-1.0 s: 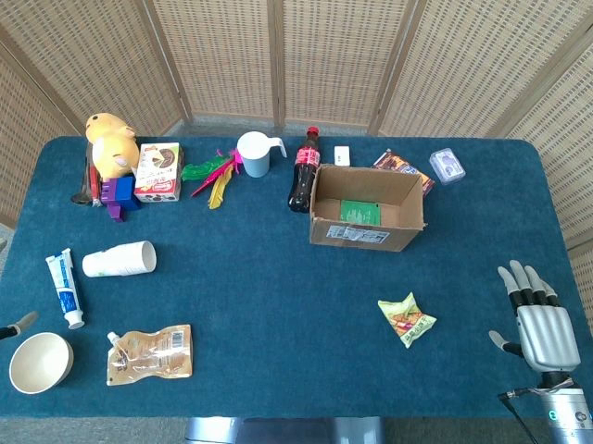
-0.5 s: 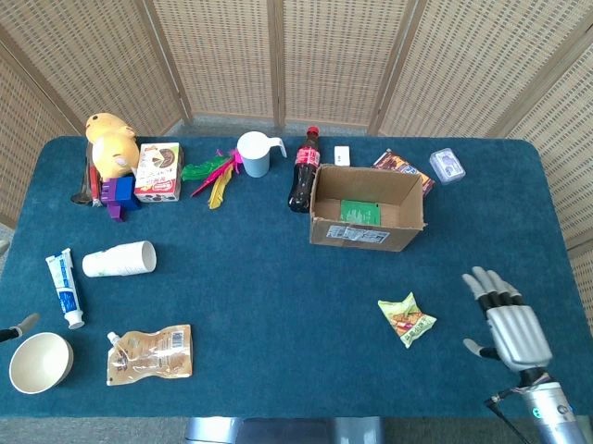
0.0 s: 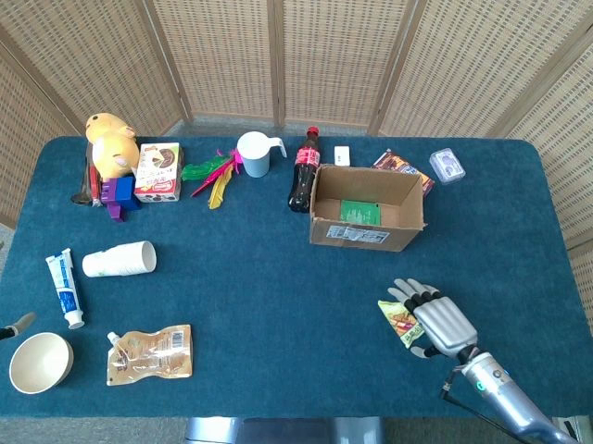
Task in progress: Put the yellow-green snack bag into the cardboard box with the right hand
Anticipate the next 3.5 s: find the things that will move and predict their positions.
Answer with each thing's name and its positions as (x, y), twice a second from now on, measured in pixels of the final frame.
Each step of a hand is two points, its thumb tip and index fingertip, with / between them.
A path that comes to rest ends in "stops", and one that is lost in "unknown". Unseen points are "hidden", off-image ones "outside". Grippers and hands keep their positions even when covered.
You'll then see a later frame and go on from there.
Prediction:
yellow-green snack bag: (407, 319) (406, 318) (406, 308) (407, 226) (392, 194) (385, 223) stops
left robot hand: (34, 314)/(2, 243) (35, 314)/(3, 243) (34, 314)/(4, 243) (39, 317)/(9, 244) (38, 316)/(9, 243) (39, 316)/(10, 243) (43, 321)/(16, 249) (44, 333)/(20, 263)
right robot hand: (412, 350)/(389, 290) (410, 339)/(394, 302) (410, 328)/(396, 291) (408, 247)/(399, 206) (391, 213)/(384, 175) (379, 217)/(375, 150) (458, 255)/(468, 185) (493, 317)/(498, 256)

